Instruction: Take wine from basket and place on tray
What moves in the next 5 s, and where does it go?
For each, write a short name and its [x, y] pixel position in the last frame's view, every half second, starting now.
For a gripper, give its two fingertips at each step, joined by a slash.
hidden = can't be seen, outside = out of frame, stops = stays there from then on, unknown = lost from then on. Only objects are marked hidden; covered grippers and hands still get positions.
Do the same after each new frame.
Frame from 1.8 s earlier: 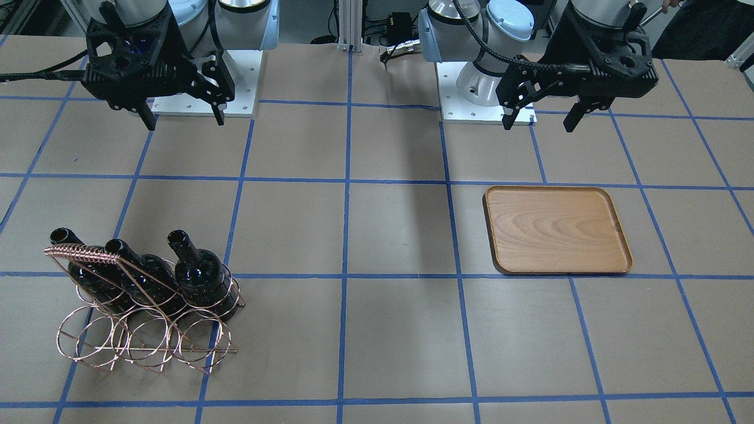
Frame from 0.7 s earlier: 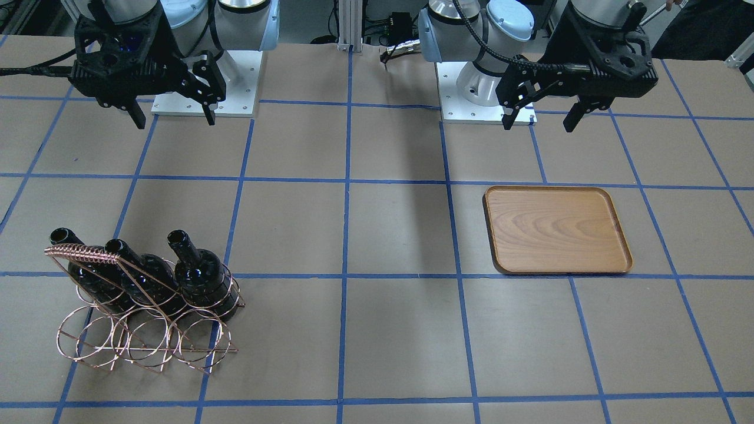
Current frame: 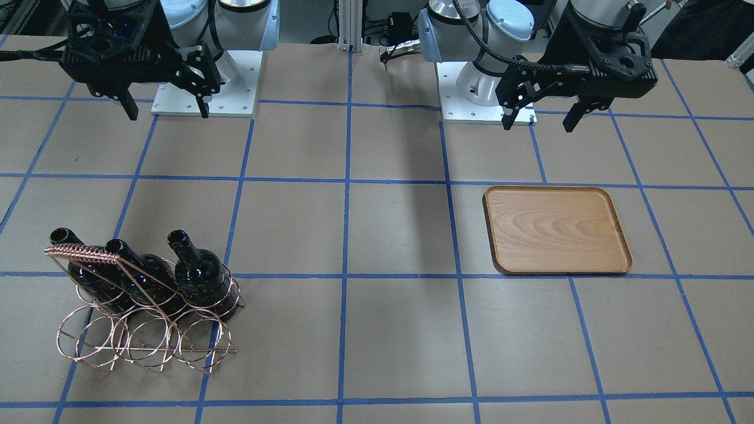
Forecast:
robot's right gripper: [205, 118]/[140, 119] [203, 126]/[136, 129] [187, 154]/[120, 162] [159, 195]/[92, 205] [157, 238]/[99, 248] [155, 251]/[102, 260] [156, 252]/[105, 261] [156, 254]/[107, 262] [150, 254]/[100, 262] [152, 256]/[106, 263] [148, 256]/[112, 262]

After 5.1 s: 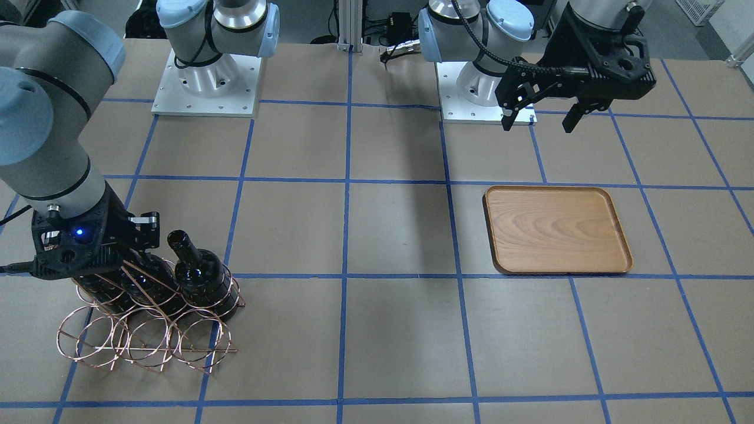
dark wine bottle: [150, 279] [150, 279] [147, 278] [144, 270] [148, 250] [173, 214] [197, 179] [253, 182] [318, 194] [382, 206] [385, 206]
robot's right gripper: [148, 257]/[112, 262] [143, 258]/[116, 262] [138, 258]/[116, 262] [136, 258]/[114, 261] [122, 218]/[97, 221] [117, 158]/[91, 161] [172, 130]/[147, 132] [286, 133]/[264, 134] [374, 170]/[355, 170] [391, 170]/[373, 170] [392, 168]/[375, 167]

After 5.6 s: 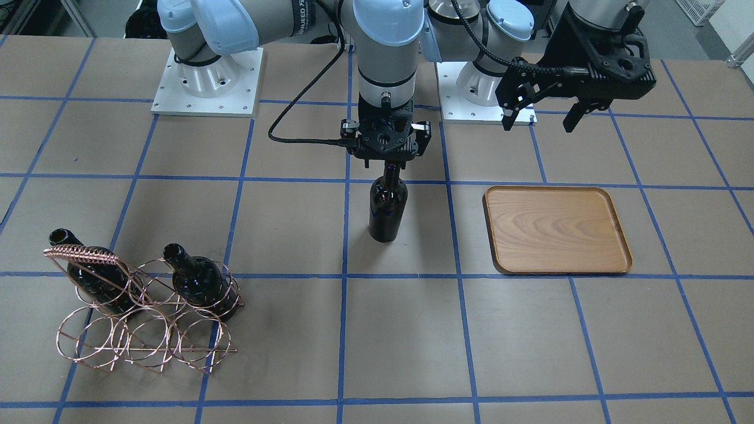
dark wine bottle: [388, 206] [388, 206] [388, 206] [388, 206] [388, 206] [389, 206] [393, 206] [428, 204] [491, 201] [554, 198] [578, 194]
robot's left gripper: [564, 128]/[508, 127] [562, 134]/[506, 133] [515, 157]/[462, 160] [449, 170]/[397, 173] [427, 173]/[379, 174] [414, 169]/[370, 169] [400, 171]/[384, 170] [438, 174]/[420, 172] [513, 168]/[494, 166] [597, 157]/[578, 156] [611, 150]/[594, 148]
robot's right gripper: [401, 165]/[364, 164] [379, 160]/[325, 157] [313, 165]/[254, 163] [245, 173]/[183, 172] [190, 175]/[124, 173] stops

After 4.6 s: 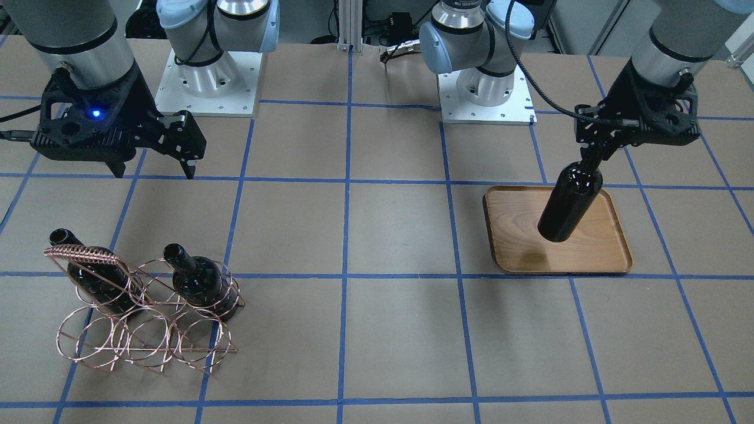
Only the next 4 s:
robot's left gripper: [606, 152]/[588, 150] [613, 153]/[596, 151] [613, 157]/[596, 154] [620, 157]/[593, 152] [639, 159]/[597, 157] [595, 169]/[539, 171] [539, 164]/[481, 164] [529, 164]/[471, 163] [529, 164]/[471, 163]

